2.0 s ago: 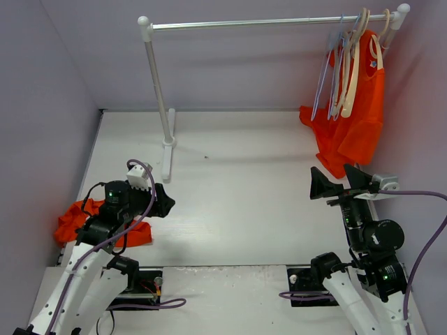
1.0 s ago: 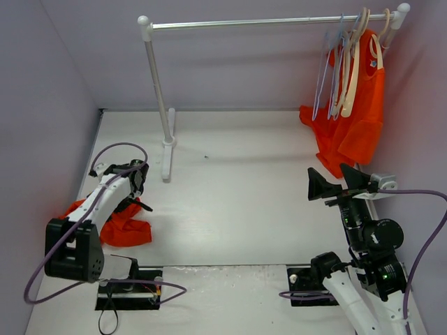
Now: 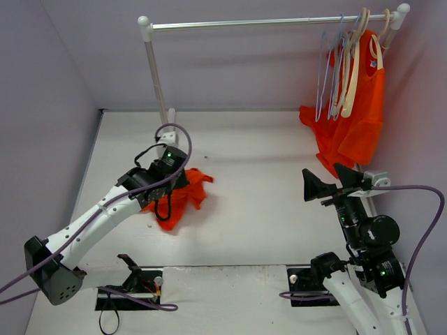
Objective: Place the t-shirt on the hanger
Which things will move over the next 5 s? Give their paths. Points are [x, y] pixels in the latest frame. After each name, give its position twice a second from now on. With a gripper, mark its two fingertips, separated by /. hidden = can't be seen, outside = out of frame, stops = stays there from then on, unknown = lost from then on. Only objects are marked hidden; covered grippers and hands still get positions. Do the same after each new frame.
orange t-shirt: [175, 196] [208, 196] [242, 195] [242, 195] [242, 195] [229, 183] [213, 167] [218, 176] [223, 186] [229, 196] [228, 197]
robot's left gripper: [183, 178]/[183, 178] [181, 187]/[196, 188] [190, 186]/[203, 182] [201, 180]/[211, 175] [199, 176]/[199, 176] [189, 165]/[189, 165] [154, 136]/[154, 136] [147, 204]/[157, 201] [185, 196]/[195, 197] [220, 189]/[230, 191] [213, 194]/[213, 194]
robot's right gripper: [304, 167]/[332, 162] [285, 163]/[311, 156] [263, 161]/[284, 159] [254, 165]/[271, 168] [256, 169]/[256, 169] [248, 152]/[248, 152] [264, 134]/[264, 134] [262, 185]/[270, 182] [252, 197]/[266, 193] [262, 191]/[279, 190] [262, 191]/[280, 189]

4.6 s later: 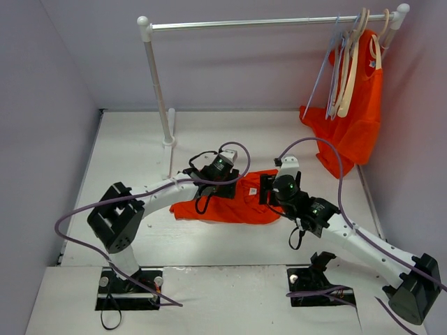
orange t-shirt: [230, 198] [227, 197] [224, 196] stops
robot's left gripper: [222, 191]/[231, 193] [205, 192]/[205, 192] [184, 177]/[197, 179] [153, 165]/[168, 164] [156, 178]/[170, 178] [157, 178]/[171, 178] stops
robot's right gripper: [262, 191]/[280, 189] [262, 191]/[279, 188] [250, 172]/[270, 167] [260, 104]/[286, 103] [309, 78]/[332, 82] [323, 81]/[334, 83] [320, 82]/[330, 84] [316, 87]/[326, 88] [317, 90]/[323, 91] stops

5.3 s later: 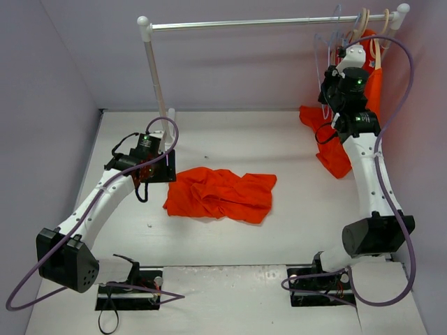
orange t-shirt: [221, 195] [221, 195] [221, 195] [221, 195] [221, 195] [221, 195] [219, 195] [210, 191] [206, 187] [202, 184] [201, 183]
light blue wire hanger: [325, 67] [319, 69] [295, 106] [277, 137] [278, 143] [278, 147] [277, 149] [267, 155] [249, 165] [234, 172] [235, 169]
robot's left gripper: [160, 179]/[174, 178] [160, 179]/[174, 178] [172, 186]/[186, 188] [190, 197]/[204, 201] [192, 193]/[206, 197] [194, 193]/[207, 197] [196, 185]/[199, 186] [182, 163]/[182, 164] [182, 149]/[182, 150] [184, 154]/[184, 154] [175, 152]/[175, 152]
robot's right gripper: [324, 86]/[324, 86] [322, 84]/[323, 84] [296, 128]/[297, 128] [291, 161]/[291, 160] [291, 167]/[292, 167] [292, 167]/[293, 167] [293, 169]/[293, 169] [284, 175]/[284, 175] [268, 186]/[268, 185] [256, 188]/[256, 188] [256, 186]/[257, 186]

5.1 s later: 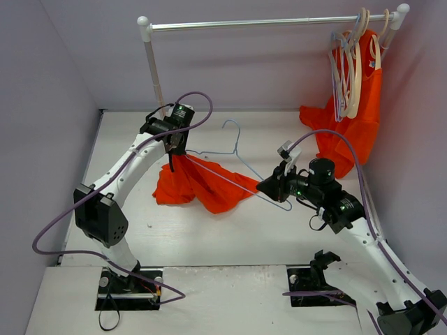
orange t-shirt: [201, 183] [201, 183] [202, 184] [199, 176] [199, 171] [199, 171] [199, 174] [198, 177] [197, 178] [196, 177] [199, 180]
light blue wire hanger: [235, 169] [233, 170] [228, 172] [223, 167] [218, 158] [217, 157] [213, 160] [210, 163] stops
robot's left gripper: [174, 152]/[175, 152] [176, 152]/[176, 152] [183, 154]/[184, 154] [193, 144]/[193, 144] [207, 138]/[207, 138] [200, 149]/[211, 153] [171, 136]/[185, 144] [172, 145]/[181, 157] [176, 141]/[184, 155] [180, 136]/[187, 150] [188, 143]/[190, 147]
robot's right gripper: [256, 186]/[257, 186] [254, 187]/[255, 186] [249, 190]/[250, 190] [243, 188]/[244, 188] [239, 172]/[239, 171] [237, 177]/[237, 176] [233, 182]/[233, 182] stops

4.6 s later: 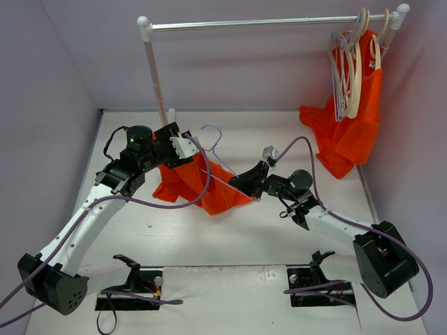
orange t-shirt: [196, 177] [200, 181] [204, 185] [202, 186] [203, 185] [204, 183] [205, 182] [204, 182] [204, 181] [204, 179] [210, 180]
light blue wire hanger: [208, 162] [209, 163] [208, 164] [205, 158] [202, 150] [198, 146] [197, 143] [196, 144] [197, 145] [204, 153] [208, 166]
robot's left gripper: [181, 134]/[188, 149] [188, 145]/[189, 147] [186, 157]/[187, 158] [180, 155]/[180, 156] [181, 156]/[182, 157] [173, 153]/[174, 153] [172, 152]/[173, 153] [172, 153]/[173, 154] [171, 152]/[171, 153] [171, 162]/[172, 162] [173, 168]/[173, 168]
robot's right gripper: [230, 182]/[230, 181] [230, 181]/[230, 180] [228, 171]/[235, 158] [243, 156]/[261, 141] [250, 161]/[264, 159] [226, 186]/[232, 186] [205, 182]/[217, 182] [204, 181]/[217, 181] [224, 179]/[224, 179] [252, 157]/[252, 157] [261, 158]/[261, 158]

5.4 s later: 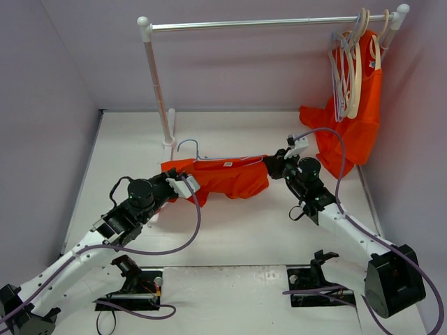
orange t-shirt: [212, 180] [217, 174] [220, 170] [219, 173] [219, 173] [221, 173] [222, 177] [222, 179] [222, 182] [221, 184] [219, 186]
light blue wire hanger: [209, 167] [211, 163] [213, 156] [214, 158] [216, 154] [221, 153] [226, 157] [227, 161] [228, 163] [228, 166] [228, 167]
robot's left gripper: [174, 168]/[174, 169] [174, 169]/[175, 170] [179, 135]/[180, 136] [184, 147]/[185, 147] [190, 156]/[190, 157] [193, 160]/[193, 161] [196, 163]/[196, 164] [197, 166]/[198, 167] [202, 171]/[202, 172] [204, 172]/[204, 173] [202, 168]/[203, 169]
robot's right gripper: [266, 158]/[267, 158] [268, 151]/[268, 151] [248, 113]/[248, 112] [234, 120]/[235, 120] [237, 145]/[240, 142] [248, 140]/[260, 128] [263, 152]/[270, 136] [265, 156]/[271, 142] [262, 154]/[265, 147] [254, 160]/[256, 149] [250, 161]/[251, 159]

